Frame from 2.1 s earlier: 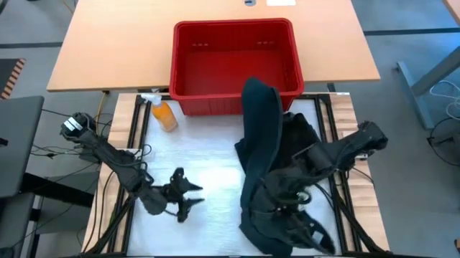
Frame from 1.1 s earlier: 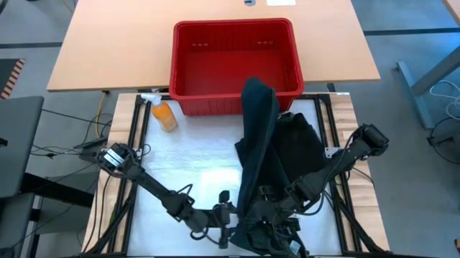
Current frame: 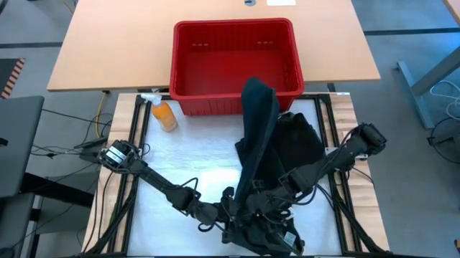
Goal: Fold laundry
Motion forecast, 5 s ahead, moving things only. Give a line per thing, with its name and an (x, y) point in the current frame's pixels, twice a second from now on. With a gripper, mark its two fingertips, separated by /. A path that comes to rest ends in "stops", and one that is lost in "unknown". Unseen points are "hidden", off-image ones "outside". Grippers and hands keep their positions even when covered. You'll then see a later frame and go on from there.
dark blue jeans: (262, 182) (257, 179) (243, 175) (235, 172) (238, 175) (242, 177) stops
left gripper: (248, 219)/(247, 223) (238, 211)/(237, 214) (212, 210)/(213, 213) (197, 209)/(199, 212) (205, 221)/(206, 224) (216, 233)/(215, 236) (219, 232)/(218, 235) (217, 230)/(217, 234) (217, 223)/(215, 235) (220, 215)/(216, 232) (223, 215)/(220, 224)
right gripper: (238, 209)/(242, 219) (241, 192)/(246, 207) (256, 202)/(260, 218) (264, 210)/(267, 225) (262, 211)/(266, 224) (256, 218)/(263, 230) (249, 229)/(257, 243) (245, 227)/(253, 242) (241, 224)/(249, 238) (238, 221)/(245, 235) (233, 217)/(239, 231)

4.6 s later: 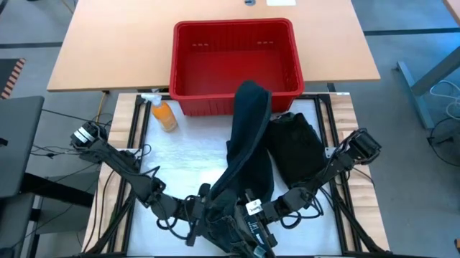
dark blue jeans: (243, 178) (242, 178) (241, 178) (239, 178) (236, 175) (232, 167) (237, 164) (236, 161) (221, 160) (209, 159) (206, 158)
left gripper: (221, 214)/(217, 230) (223, 215)/(221, 223) (222, 217)/(222, 220) (210, 219)/(209, 222) (201, 210)/(201, 212) (202, 180)/(203, 182) (215, 164)/(216, 167) (216, 157)/(216, 160) (195, 156)/(195, 159) (178, 158)/(178, 161) (170, 158)/(170, 161)
right gripper: (238, 221)/(244, 234) (232, 217)/(238, 230) (228, 215)/(233, 226) (234, 211)/(236, 216) (247, 205)/(247, 208) (264, 180)/(264, 183) (259, 150)/(259, 154) (248, 142)/(249, 148) (234, 167)/(238, 174) (221, 188)/(228, 199) (224, 171)/(231, 181)

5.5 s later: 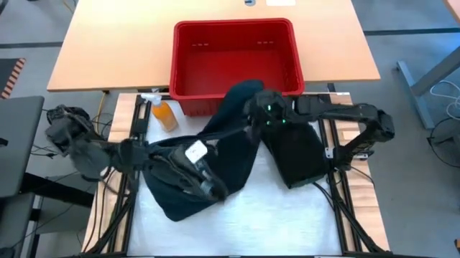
dark blue jeans: (203, 158) (204, 158) (201, 182) (199, 167) (204, 174) (202, 184) (202, 186) (203, 184) (204, 182) (207, 178) (213, 168)
left gripper: (162, 157)/(162, 160) (165, 163)/(165, 166) (162, 163)/(162, 166) (153, 132)/(153, 135) (162, 149)/(162, 152) (160, 173)/(159, 176) (163, 175)/(162, 178) (166, 170)/(165, 173) (168, 164)/(168, 167) (170, 160)/(170, 163) (171, 161)/(170, 164)
right gripper: (247, 135)/(254, 141) (246, 138)/(249, 140) (234, 191)/(239, 196) (247, 134)/(257, 140) (238, 153)/(243, 163) (229, 182)/(233, 193) (221, 191)/(226, 203) (222, 194)/(226, 204) (222, 196)/(226, 204) (223, 192)/(227, 199) (230, 162)/(232, 168)

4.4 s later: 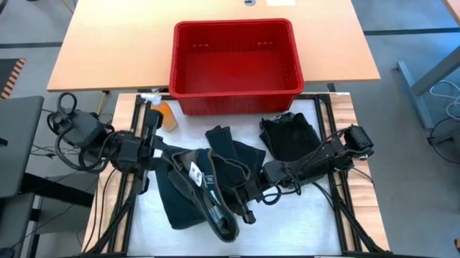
dark blue jeans: (206, 180) (212, 170) (218, 159) (221, 154) (218, 155) (220, 128) (221, 108) (226, 127) (228, 156) (219, 173) (217, 158)
left gripper: (170, 160)/(170, 163) (171, 161)/(170, 164) (171, 161)/(171, 164) (169, 159)/(169, 162) (164, 151)/(165, 154) (170, 112)/(171, 115) (174, 81)/(176, 83) (192, 119)/(192, 122) (207, 180)/(207, 183) (203, 211)/(202, 214) (199, 183)/(198, 186)
right gripper: (222, 198)/(226, 205) (229, 168)/(231, 174) (235, 139)/(236, 143) (238, 124)/(238, 127) (235, 131)/(236, 134) (240, 104)/(240, 107) (249, 78)/(248, 81) (252, 108)/(252, 111) (247, 158)/(248, 161) (240, 182)/(241, 185) (236, 166)/(236, 169)

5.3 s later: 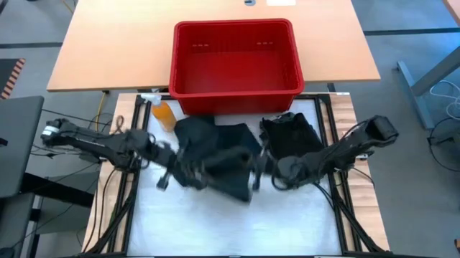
dark blue jeans: (216, 156) (212, 183) (210, 184) (208, 184) (206, 186) (205, 189) (205, 190) (203, 191) (205, 185) (211, 163) (190, 181)
left gripper: (193, 172)/(191, 175) (191, 226)/(190, 229) (191, 230)/(190, 232) (191, 233)/(190, 236) (188, 237)/(187, 240) (180, 239)/(179, 243) (180, 240)/(179, 243) (177, 240)/(176, 243) (173, 229)/(173, 232) (164, 185)/(164, 188) (136, 177)/(134, 180)
right gripper: (237, 161)/(237, 164) (239, 194)/(241, 205) (227, 177)/(231, 186) (216, 161)/(221, 167) (210, 149)/(217, 155) (214, 145)/(222, 151) (213, 146)/(217, 149) (208, 144)/(210, 146) (215, 132)/(216, 135) (261, 103)/(261, 107) (266, 133)/(266, 137)

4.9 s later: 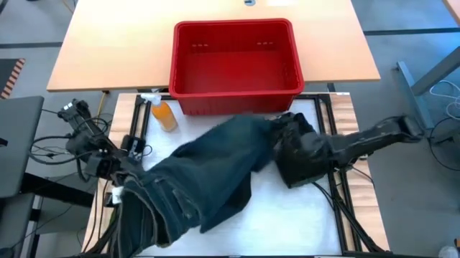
dark blue jeans: (191, 182) (183, 179) (187, 178) (183, 179) (187, 175) (193, 169) (196, 165) stops
left gripper: (138, 182)/(137, 185) (126, 158)/(126, 161) (129, 155)/(129, 158) (126, 154)/(126, 156) (132, 148)/(131, 151) (139, 140)/(139, 143) (142, 138)/(142, 141) stops
right gripper: (267, 129)/(267, 133) (262, 150)/(262, 154) (277, 150)/(277, 155) (265, 152)/(269, 164) (243, 168)/(246, 181) (219, 187)/(219, 201) (217, 190)/(216, 204) (230, 183)/(230, 196) (243, 175)/(244, 188) (232, 172)/(234, 185) (236, 180)/(235, 191)

